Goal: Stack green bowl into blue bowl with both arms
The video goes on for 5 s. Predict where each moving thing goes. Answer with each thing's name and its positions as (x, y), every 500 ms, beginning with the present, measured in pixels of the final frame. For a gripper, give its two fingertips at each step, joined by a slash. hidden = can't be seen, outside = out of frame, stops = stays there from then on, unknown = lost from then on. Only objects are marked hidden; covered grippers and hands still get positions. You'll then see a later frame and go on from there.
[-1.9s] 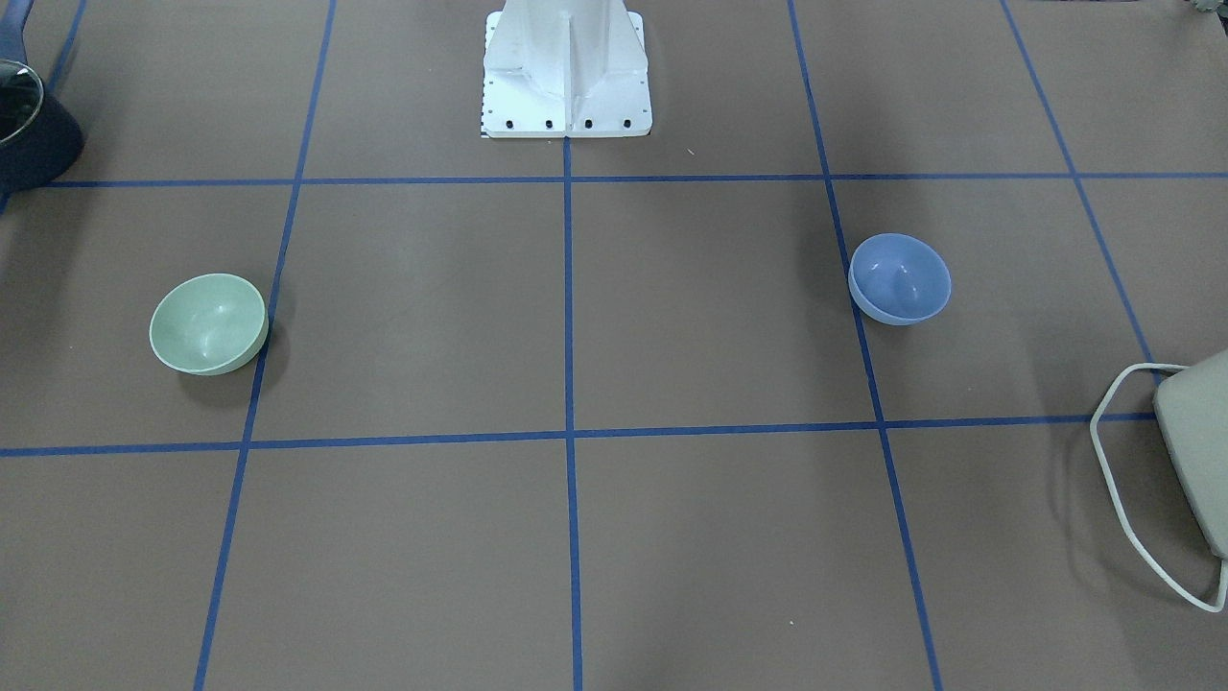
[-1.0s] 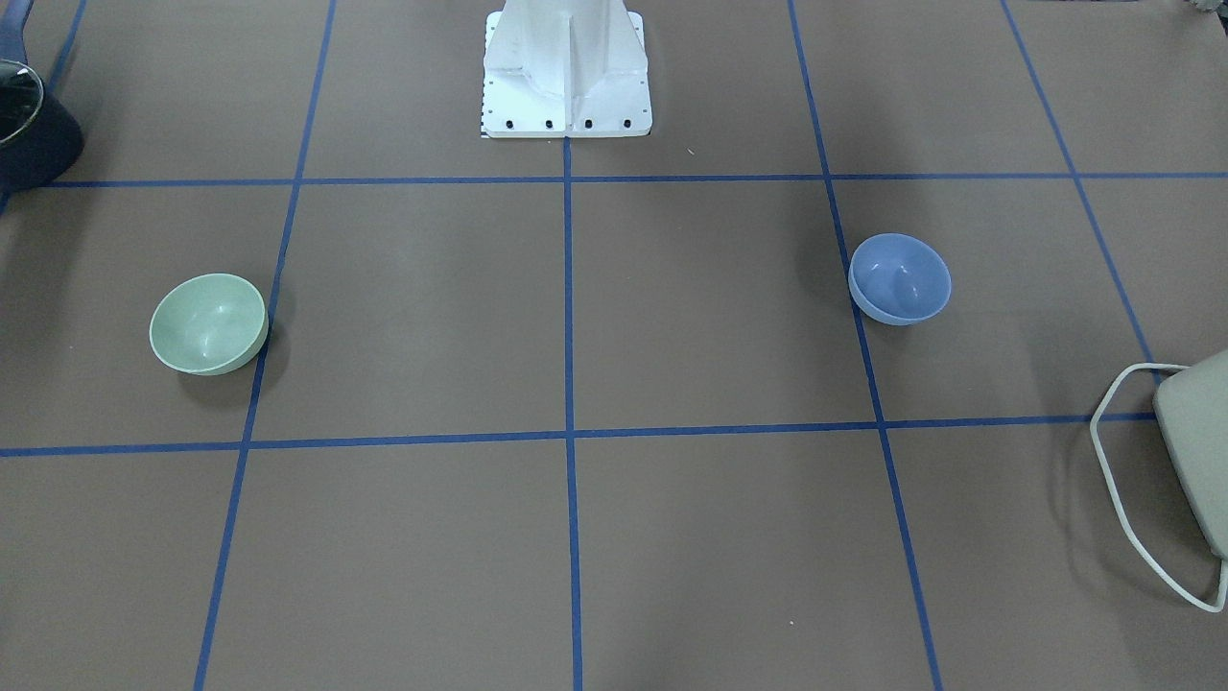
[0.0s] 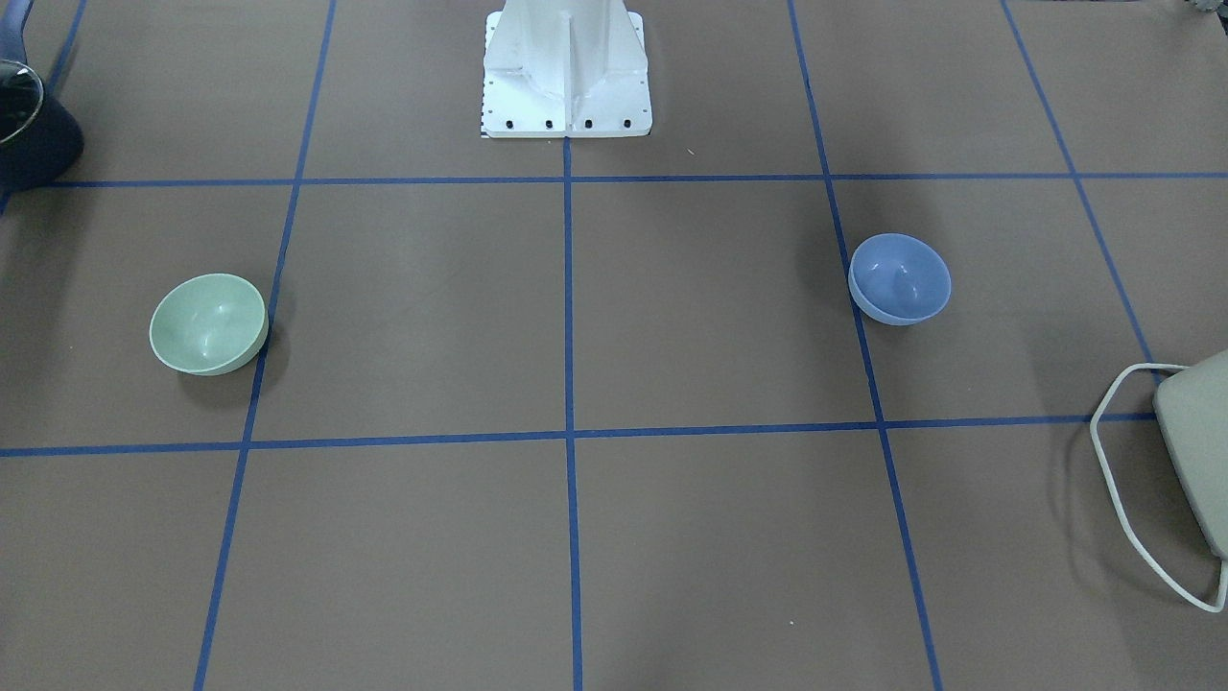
blue bowl: (900, 280) (900, 280) (900, 280) (900, 280) (886, 280) (865, 279) (767, 288) (670, 297) (600, 300) (566, 301) (566, 301)
robot's left gripper: outside outside/(1192, 251) (1099, 275)/(1036, 260) (1003, 290)/(944, 281) (956, 296)/(925, 291) (920, 293)/(918, 292) (839, 306)/(837, 306) (680, 310)/(677, 310) (617, 311)/(615, 311) (626, 312)/(605, 309) (706, 296)/(637, 282)

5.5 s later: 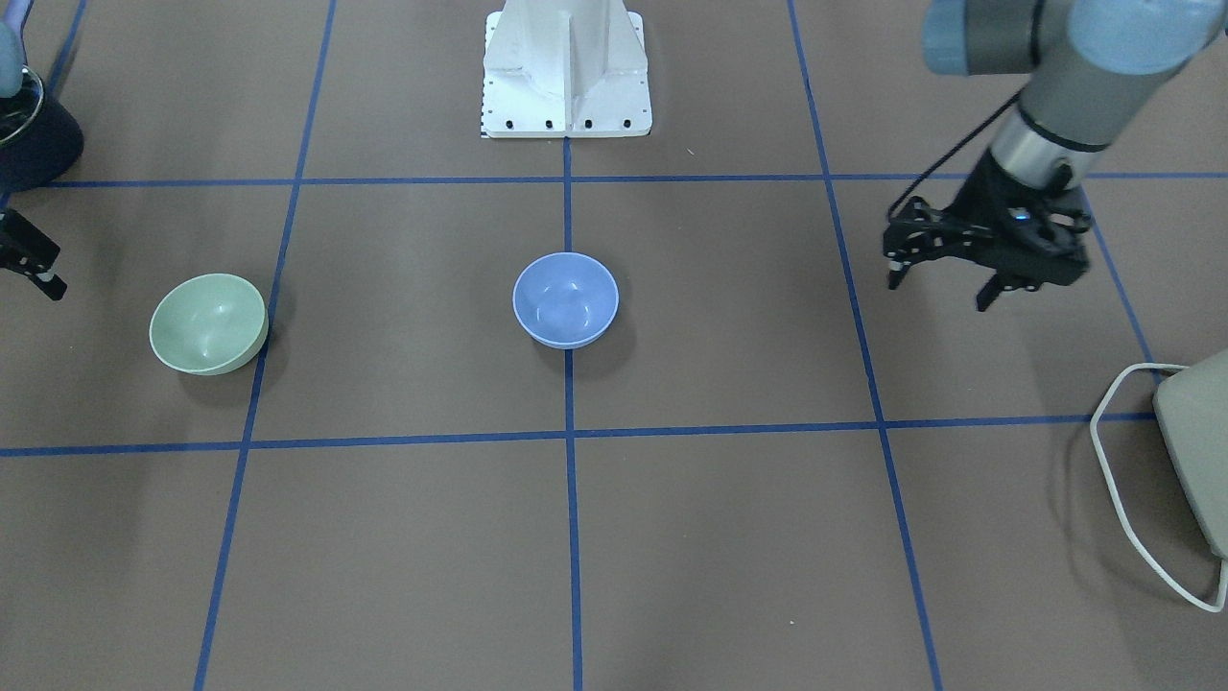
green bowl: (209, 324) (209, 324) (209, 324) (209, 324) (232, 323) (254, 321) (404, 297) (521, 284) (576, 284) stops
robot's left gripper: (966, 306)/(886, 286) outside/(1199, 257) outside outside outside outside stops
robot's right gripper: (55, 296)/outside (179, 303)/(106, 309) (211, 298)/(141, 306) (190, 311)/(161, 314) (176, 317)/(172, 317) (204, 325)/(200, 326) (360, 298)/(356, 299) (512, 273)/(508, 272) (527, 280)/(523, 280) stops

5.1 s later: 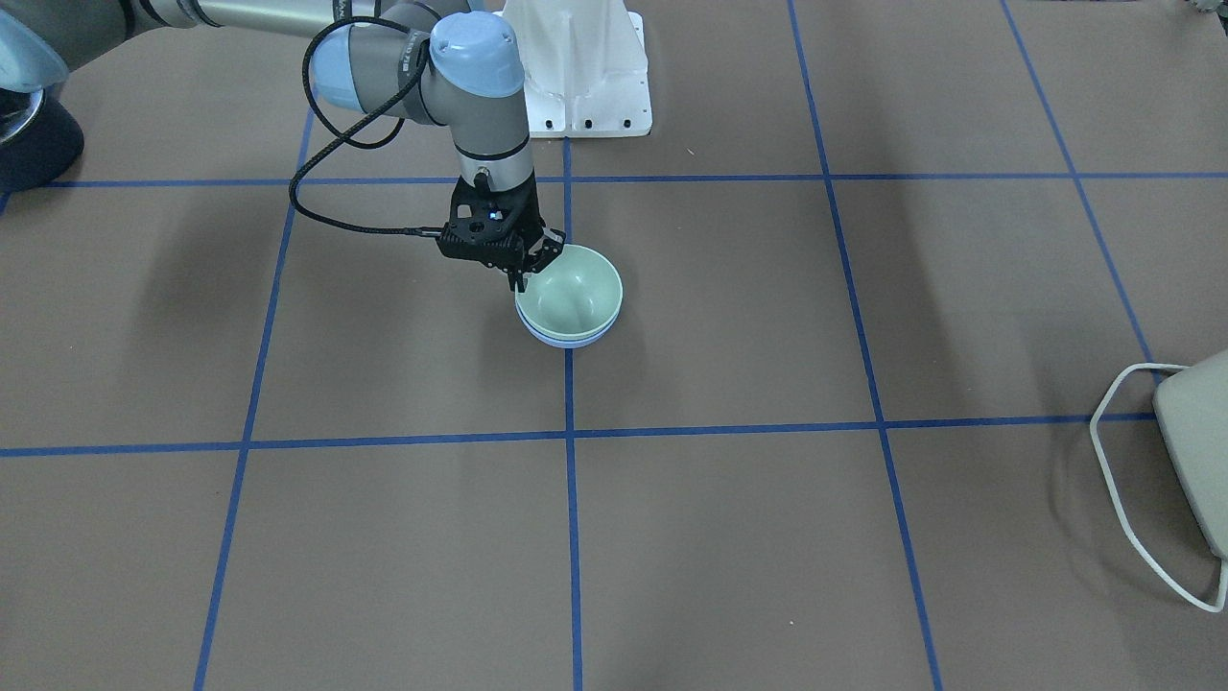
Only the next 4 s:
robot's right gripper: (523, 288)/(519, 288) (534, 292)/(507, 289) (499, 330)/(426, 325) (277, 391)/(188, 396) outside outside outside outside outside

